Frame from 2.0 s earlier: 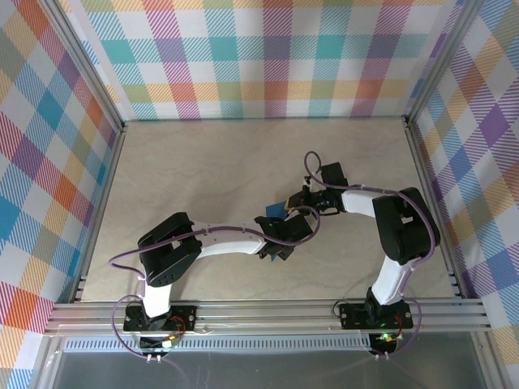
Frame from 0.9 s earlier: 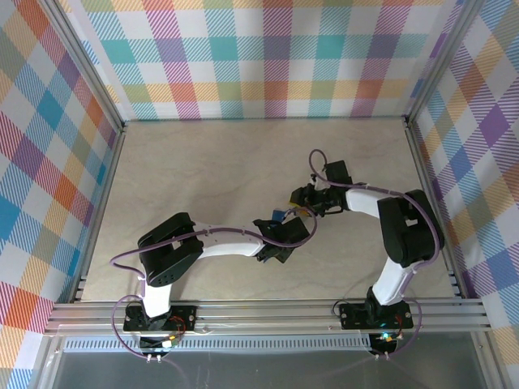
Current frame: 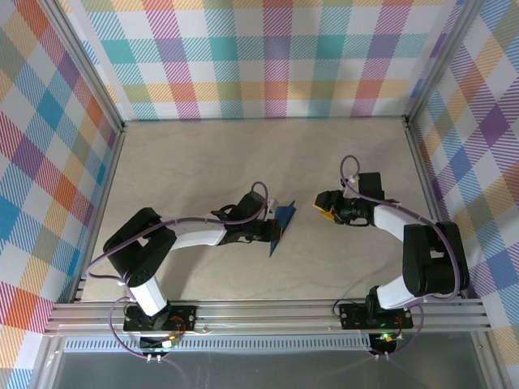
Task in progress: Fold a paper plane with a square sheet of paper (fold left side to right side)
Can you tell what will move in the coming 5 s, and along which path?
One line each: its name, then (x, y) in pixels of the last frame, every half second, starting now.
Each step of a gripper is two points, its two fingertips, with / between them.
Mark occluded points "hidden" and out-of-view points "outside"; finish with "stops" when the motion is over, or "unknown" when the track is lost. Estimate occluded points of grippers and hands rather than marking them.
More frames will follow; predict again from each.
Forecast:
blue folded paper: (281, 223) (290, 220) stops
robot's left gripper: (279, 232)/(279, 232) (287, 229)/(287, 229) (289, 231)/(289, 231) (290, 226)/(291, 226) (290, 225)/(291, 225) (291, 226)/(291, 225) (290, 225)/(292, 224) (283, 223)/(288, 221) stops
robot's right gripper: (314, 205)/(322, 211) (310, 209)/(318, 215) (303, 215)/(309, 221) (297, 213)/(304, 218) (295, 210)/(302, 215) (293, 211)/(300, 216) stops

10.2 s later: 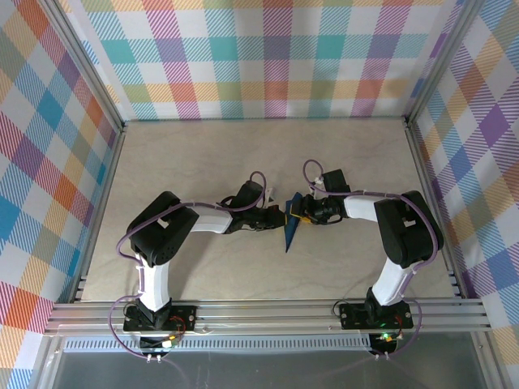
robot's left gripper: (286, 222)/(287, 222) (289, 220)/(289, 219) (288, 222)/(289, 222) (287, 223)/(287, 223) (287, 224)/(287, 224) (287, 224)/(287, 224) (287, 224)/(287, 224) (287, 224)/(287, 224) (287, 224)/(287, 224) (285, 223)/(286, 223) (278, 214)/(279, 214)

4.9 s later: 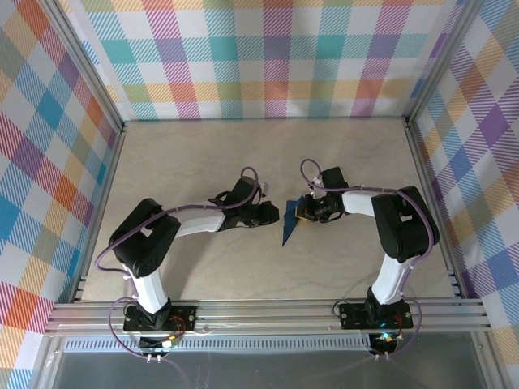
blue folded paper: (292, 215) (292, 216) (292, 217) (292, 217) (291, 218) (288, 221) (283, 225) stops
robot's left gripper: (276, 217)/(278, 217) (292, 221)/(293, 221) (293, 230)/(293, 230) (291, 233)/(291, 233) (289, 235)/(290, 235) (284, 240)/(285, 240) (279, 244)/(280, 244) stops
robot's right gripper: (298, 217)/(298, 217) (298, 217)/(298, 217) (297, 217)/(298, 217) (297, 217)/(298, 217) (296, 217)/(296, 217) (293, 213)/(294, 213) (282, 230)/(282, 230) (284, 230)/(285, 230) (290, 222)/(290, 222) (295, 215)/(296, 215) (307, 197)/(307, 197)

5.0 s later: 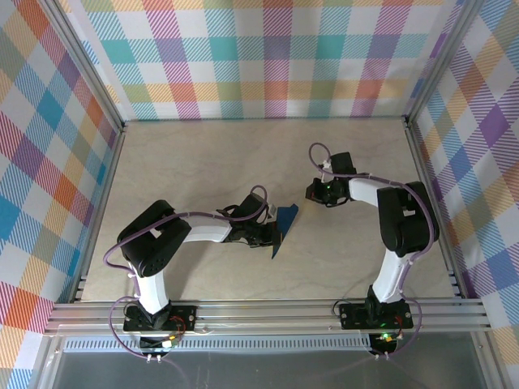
blue folded paper: (283, 224) (280, 211) stops
robot's left gripper: (279, 242)/(279, 242) (276, 227)/(276, 227) (275, 226)/(276, 226) (275, 226)/(276, 226) (275, 226)/(276, 226) (274, 219)/(274, 219) (277, 224)/(277, 224) (279, 232)/(279, 232) (277, 234)/(277, 234) (274, 239)/(274, 239) (274, 240)/(274, 240)
robot's right gripper: (307, 197)/(307, 197) (310, 204)/(310, 204) (292, 212)/(292, 212) (282, 213)/(282, 213) stops

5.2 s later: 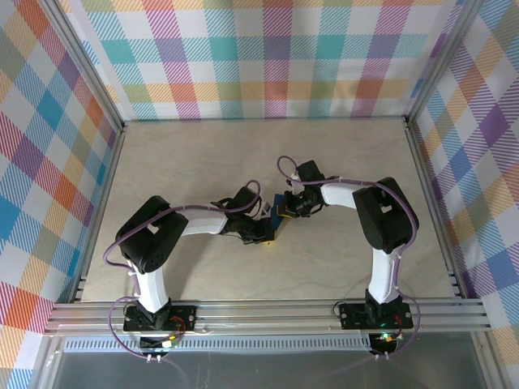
robot's left gripper: (274, 240)/(274, 240) (271, 245)/(271, 245) (270, 236)/(271, 236) (276, 233)/(276, 233) (274, 236)/(275, 236) (275, 236)/(275, 236) (276, 231)/(277, 231) (279, 226)/(280, 226) (280, 226)/(281, 226) (278, 228)/(278, 228) (275, 232)/(275, 232)

